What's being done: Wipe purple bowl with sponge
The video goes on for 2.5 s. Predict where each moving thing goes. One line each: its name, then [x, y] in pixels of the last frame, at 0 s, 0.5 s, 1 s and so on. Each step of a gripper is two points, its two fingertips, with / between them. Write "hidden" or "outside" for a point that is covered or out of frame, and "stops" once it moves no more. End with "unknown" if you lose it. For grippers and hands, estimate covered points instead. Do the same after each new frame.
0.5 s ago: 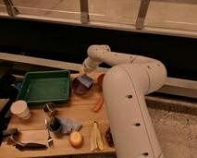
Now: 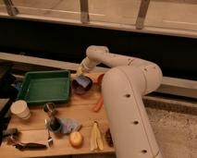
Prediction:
blue sponge: [83, 81] [81, 86] [80, 86] [78, 86] [78, 84] [81, 81]
robot's right gripper: [82, 73]/[83, 73] [81, 79]/[82, 78] [82, 73]/[83, 72] [76, 76]/[77, 76] [79, 76]/[80, 75] [79, 72]/[80, 72]

